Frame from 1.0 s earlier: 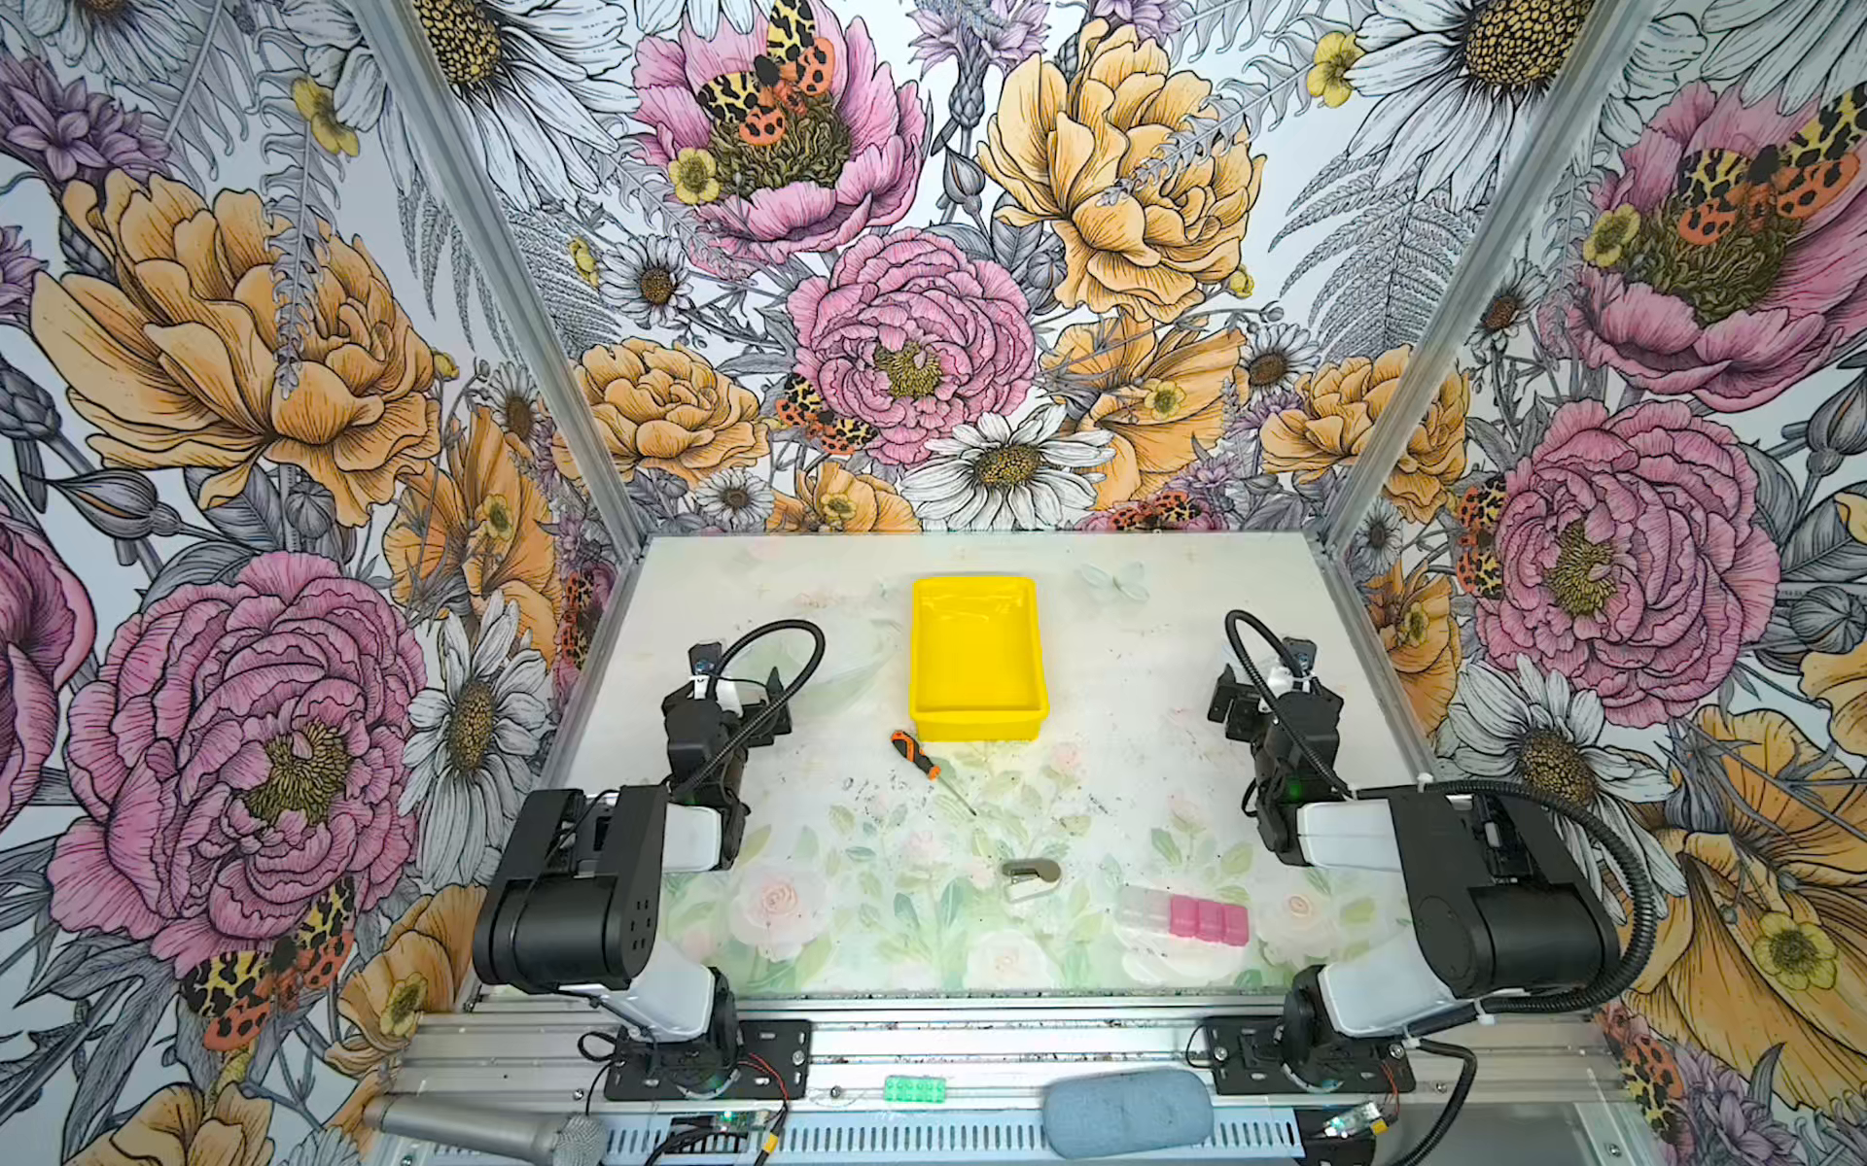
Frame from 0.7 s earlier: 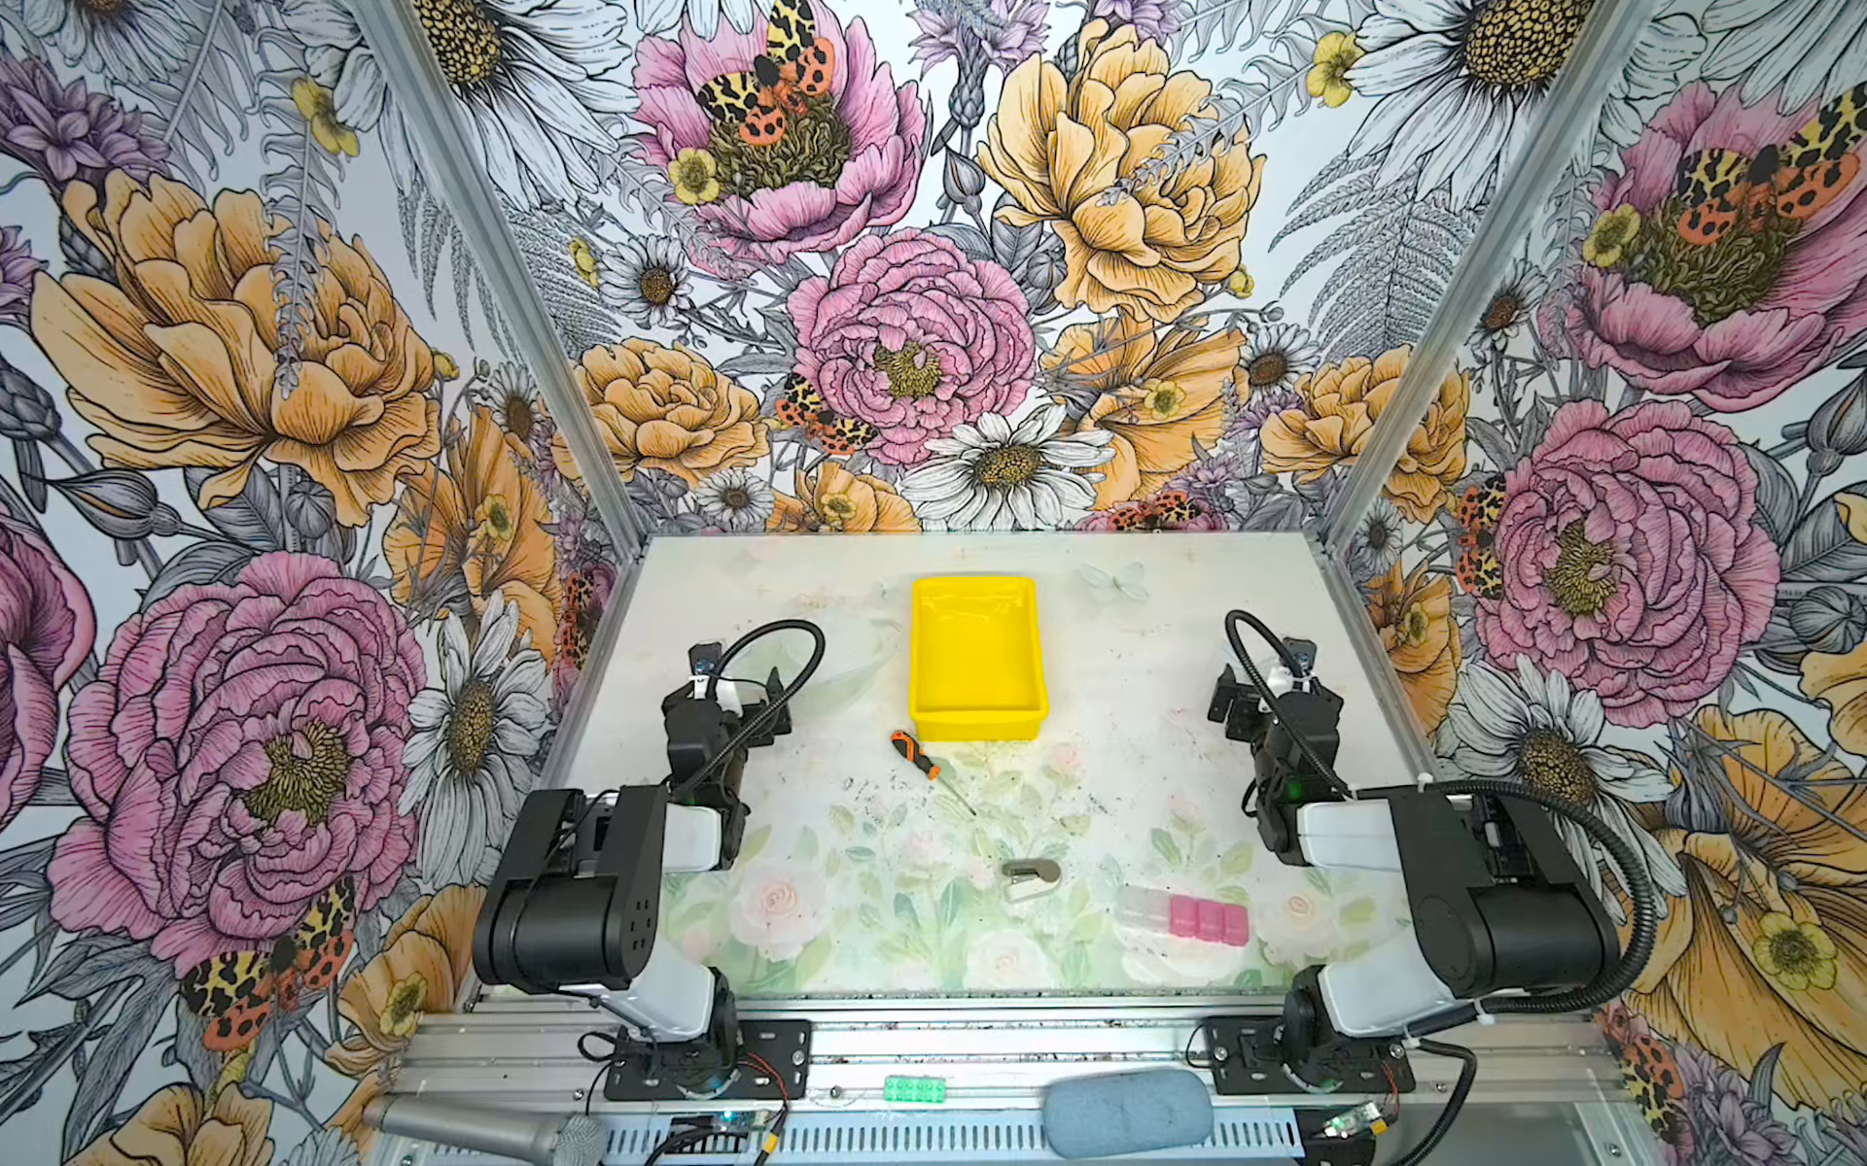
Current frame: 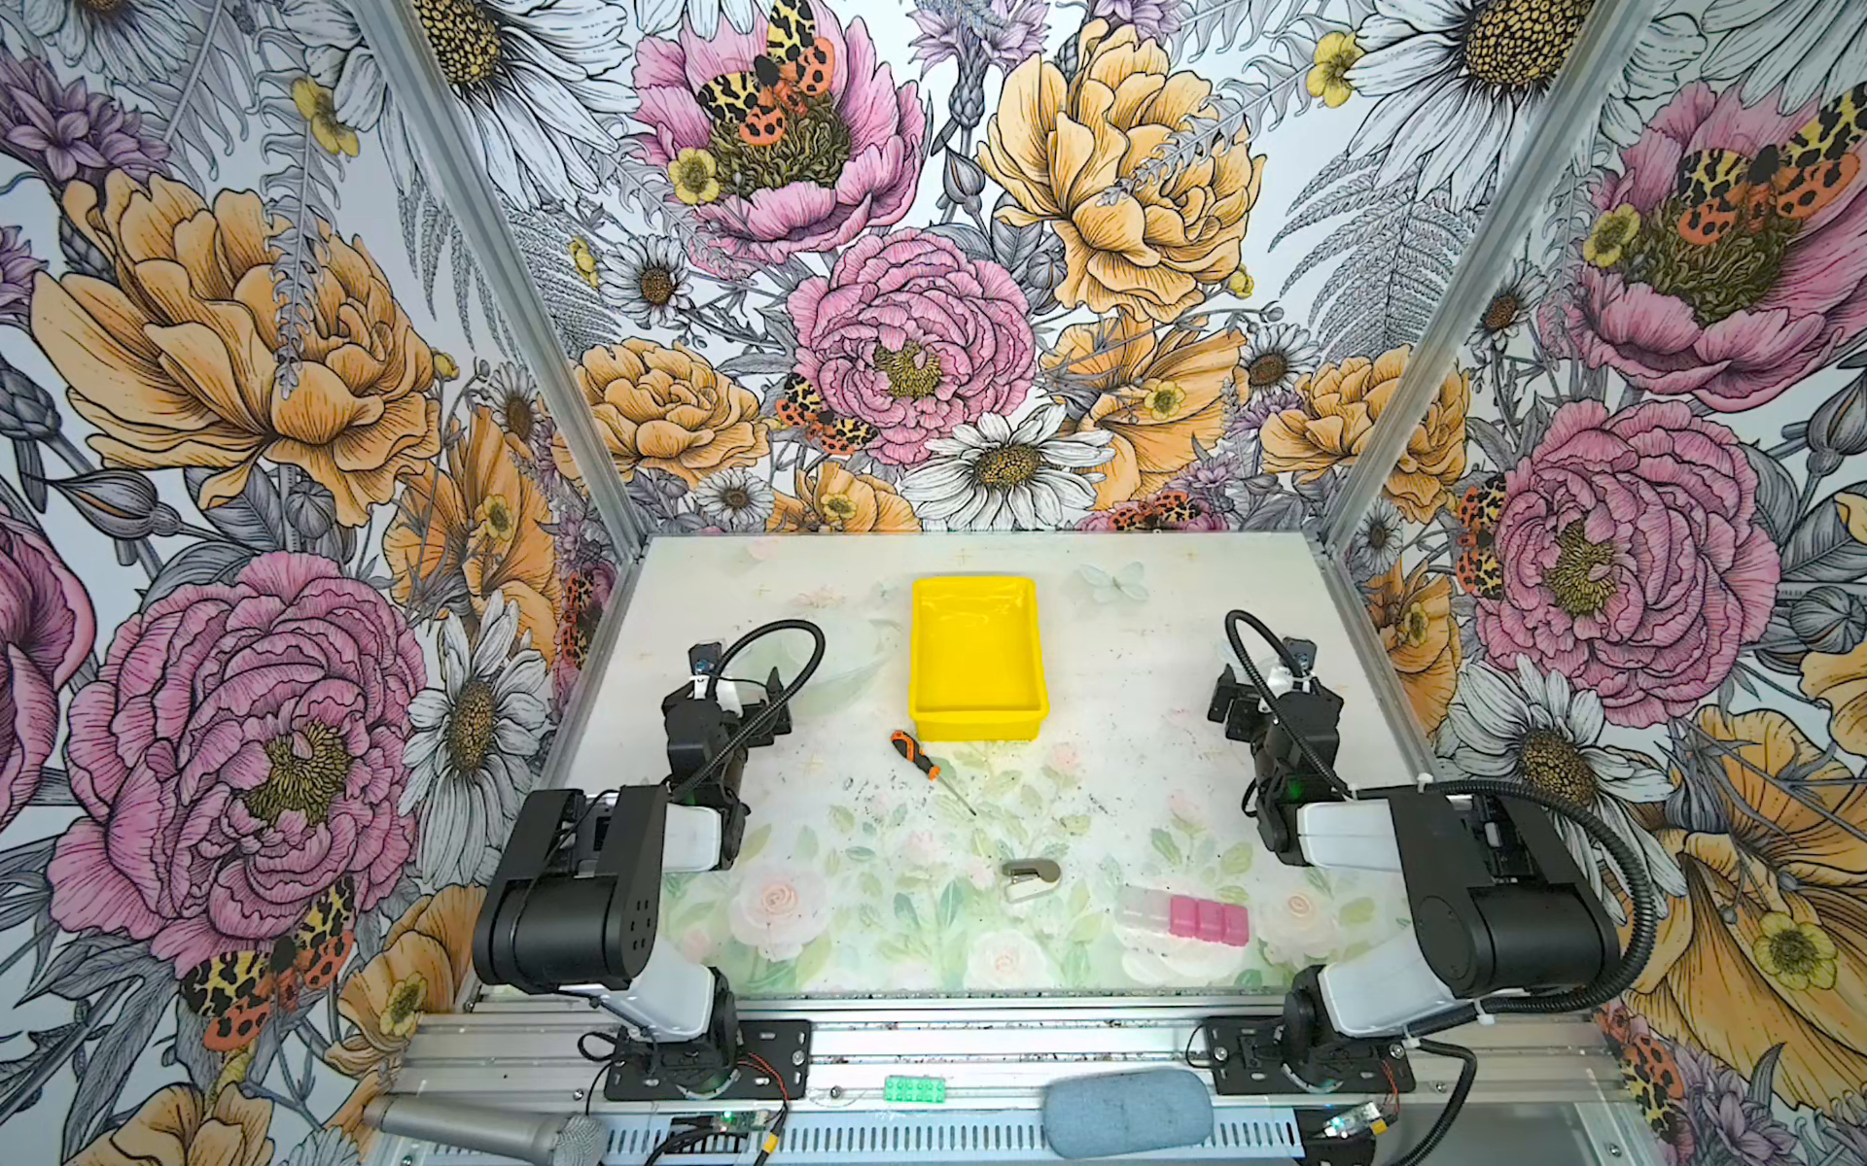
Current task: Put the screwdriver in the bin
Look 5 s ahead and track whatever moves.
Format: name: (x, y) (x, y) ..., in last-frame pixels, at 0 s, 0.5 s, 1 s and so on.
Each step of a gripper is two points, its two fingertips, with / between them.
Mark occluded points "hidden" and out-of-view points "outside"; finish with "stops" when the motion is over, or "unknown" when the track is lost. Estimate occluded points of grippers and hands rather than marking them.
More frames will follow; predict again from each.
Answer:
orange and black screwdriver: (928, 767) (928, 767) (928, 767) (928, 767) (928, 767) (928, 767) (928, 767) (928, 767) (922, 772) (904, 781) (877, 707)
left gripper: (700, 682)/(776, 673) (697, 680)/(773, 671) (689, 675)/(762, 662) (704, 679)/(775, 669) (784, 700)/(845, 703) (870, 738)/(920, 757) (897, 758)/(944, 754) (904, 760)/(939, 751) (905, 762)/(928, 751) (890, 764)/(913, 758) (865, 687)/(888, 684)
right gripper: (1222, 673)/(1289, 679) (1229, 672)/(1295, 679) (1247, 667)/(1312, 677) (1262, 662)/(1323, 675) (1226, 681)/(1265, 687) (1160, 731)/(1165, 702) (1149, 748)/(1147, 713) (1149, 743)/(1147, 705) (1152, 740)/(1149, 701) stops

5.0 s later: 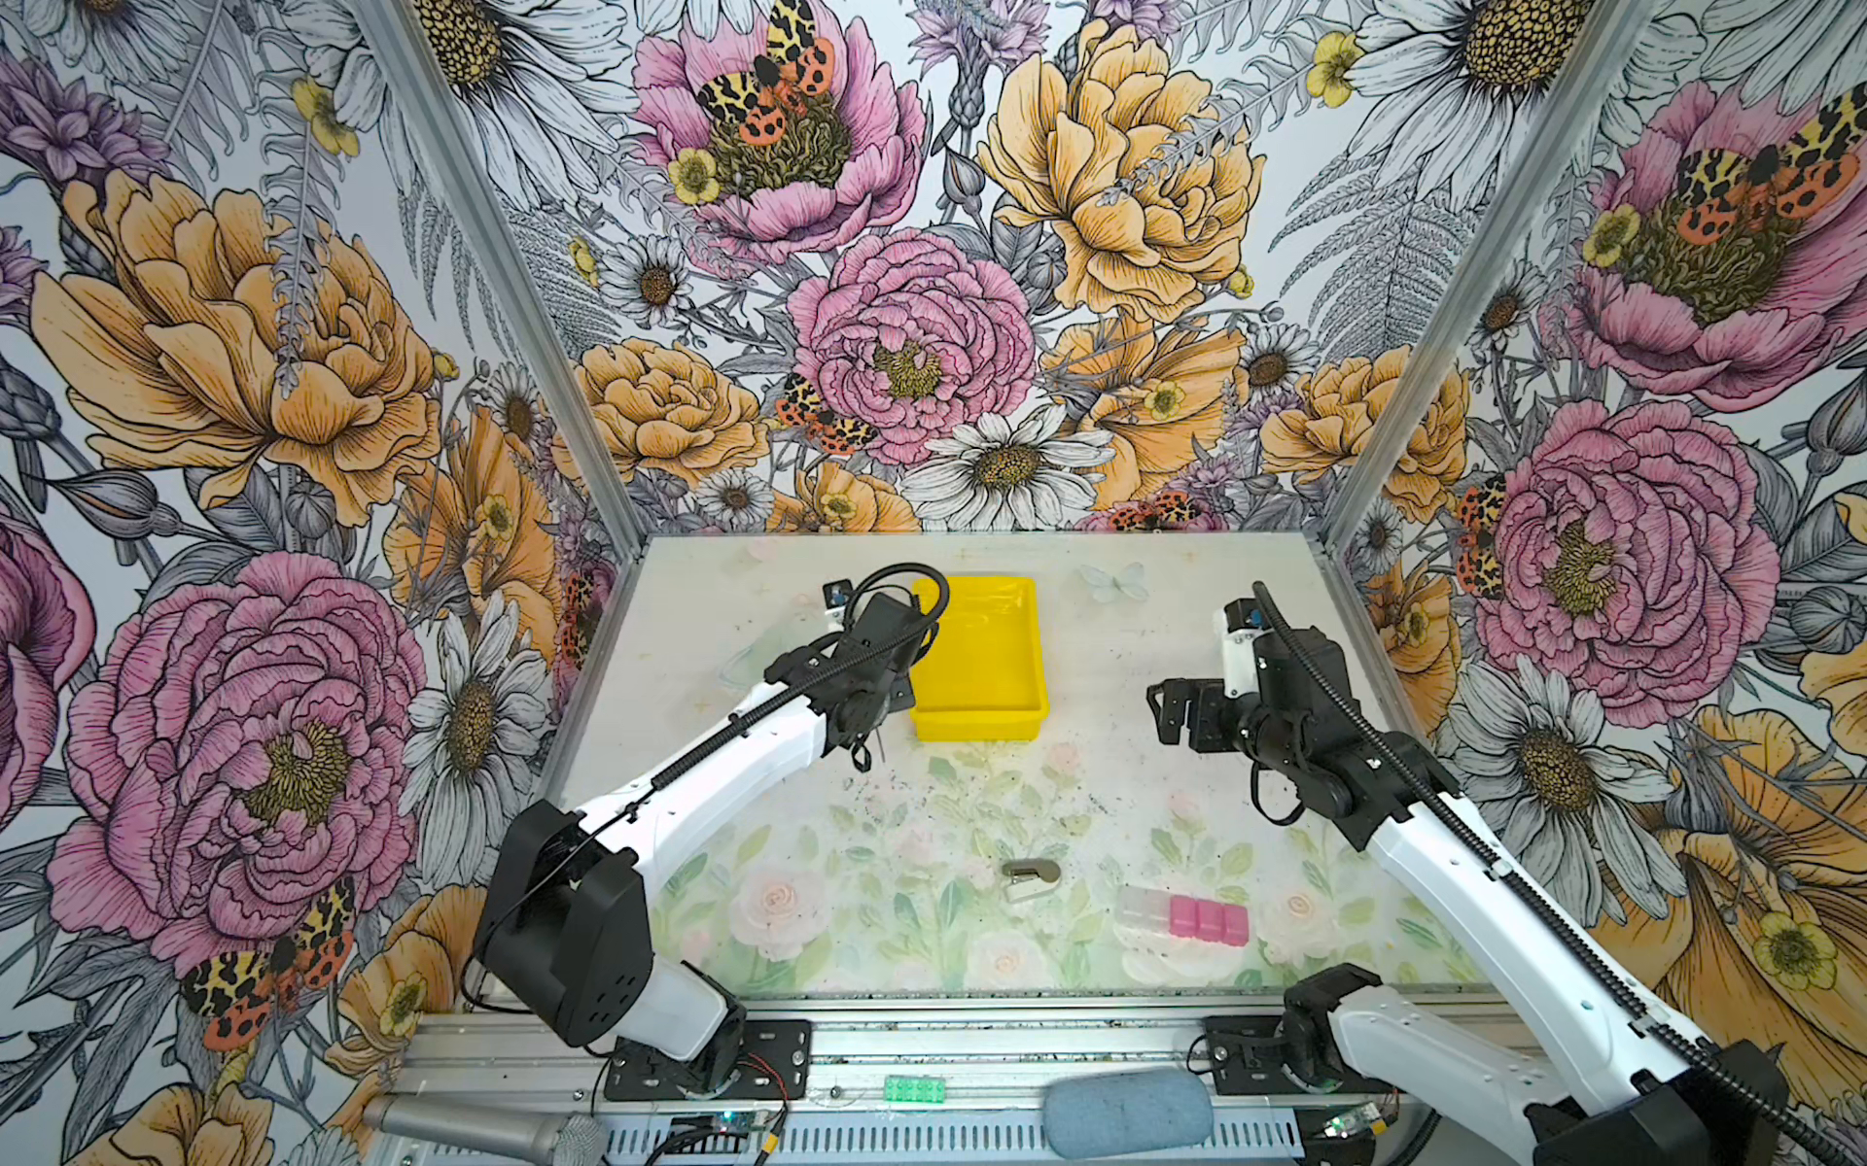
orange and black screwdriver: (875, 703) (935, 631) (957, 650) (966, 657) (977, 663) stops
left gripper: (863, 682)/(887, 679) (923, 611)/(950, 611) (945, 633)/(971, 633) (950, 643)/(981, 643) (939, 642)/(987, 643) (881, 639)/(944, 641) (734, 700)/(808, 695) (720, 693)/(796, 685) (700, 682)/(776, 670) stops
right gripper: (1158, 729)/(1152, 688) (1171, 713)/(1165, 675) (1193, 701)/(1190, 663) (1184, 705)/(1168, 663) (1182, 729)/(1154, 676) (1206, 724)/(1209, 678) (1226, 702)/(1285, 702) (1223, 682)/(1290, 688) stops

